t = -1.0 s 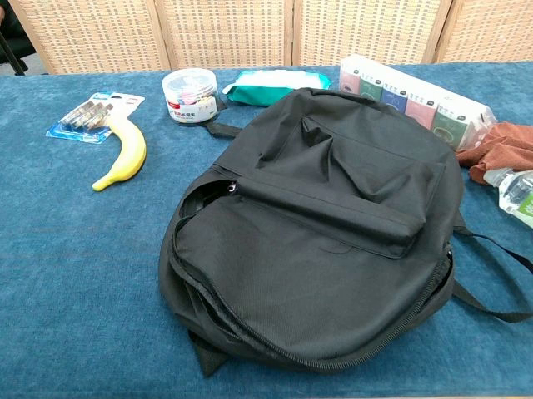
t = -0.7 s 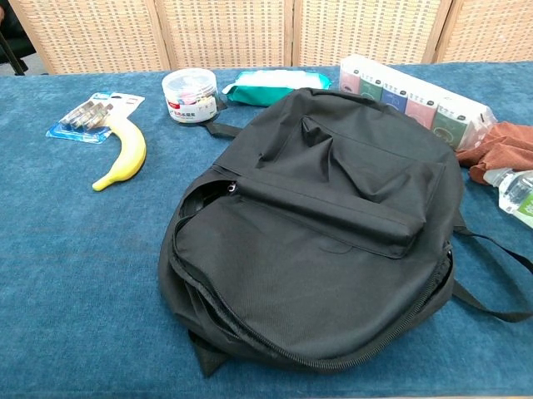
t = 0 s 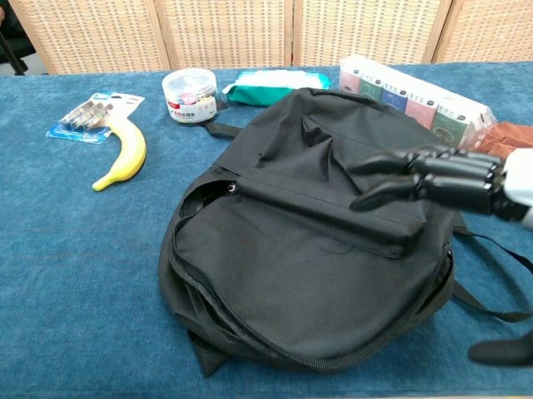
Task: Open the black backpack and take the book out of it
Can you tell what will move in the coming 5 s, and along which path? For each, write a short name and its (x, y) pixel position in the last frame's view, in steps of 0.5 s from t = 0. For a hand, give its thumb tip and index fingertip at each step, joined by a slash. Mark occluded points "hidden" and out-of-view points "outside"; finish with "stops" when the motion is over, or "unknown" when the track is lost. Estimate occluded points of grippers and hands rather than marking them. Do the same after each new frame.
black backpack: (311, 228) (311, 228) (311, 228) (311, 228) (311, 227) (309, 225) (303, 218) (298, 208) (295, 198) (291, 187) (291, 184)
yellow and white book: hidden hidden hidden hidden (326, 257) (326, 256) (325, 253) (321, 248) (318, 243) stops
left robot hand: outside outside outside outside outside outside outside (68, 251)/(130, 93) (186, 271)/(265, 145) (244, 287)/(321, 185) (254, 303)/(325, 211)
right robot hand: (470, 353)/(351, 207) (409, 392)/(292, 278) (364, 370)/(303, 305) (348, 334)/(321, 300) (329, 276)/(323, 258) (300, 168)/(306, 150) (291, 108)/(295, 93) (287, 82)/(289, 69) (258, 61)/(261, 46) (246, 40)/(249, 22) (252, 33)/(255, 16)

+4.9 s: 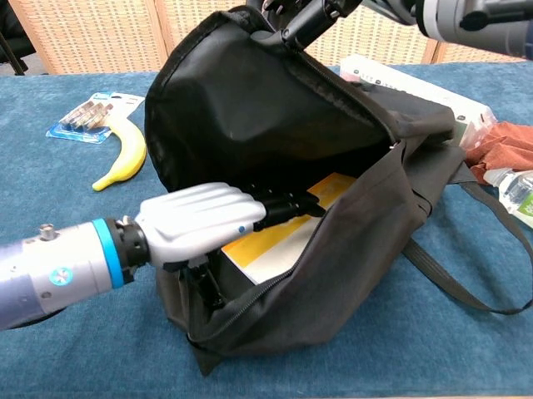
black backpack: (291, 185) (289, 180) (287, 170) (287, 165) (284, 165) (277, 168) (261, 186) (254, 198) (253, 203) (253, 206) (252, 213)
yellow and white book: (316, 240) (315, 239) (314, 229) (317, 216) (315, 212) (279, 195) (204, 123) (175, 92) (121, 38) (42, 34) (15, 66)
left robot hand: (252, 304)/(324, 212) (261, 298)/(329, 205) (272, 282)/(332, 199) (281, 239)/(332, 197) (284, 226)/(318, 206) (259, 181)/(291, 179) (141, 75)/(159, 62) (97, 33)/(106, 11) outside outside outside
right robot hand: (252, 36)/(255, 18) (252, 23)/(257, 6) (253, 18)/(256, 1) (264, 15)/(268, 0) (266, 15)/(270, 0) (278, 20)/(282, 3) (304, 48)/(305, 28) (330, 73)/(331, 50) (352, 98)/(355, 76) (364, 115)/(369, 94) (368, 148)/(353, 101)

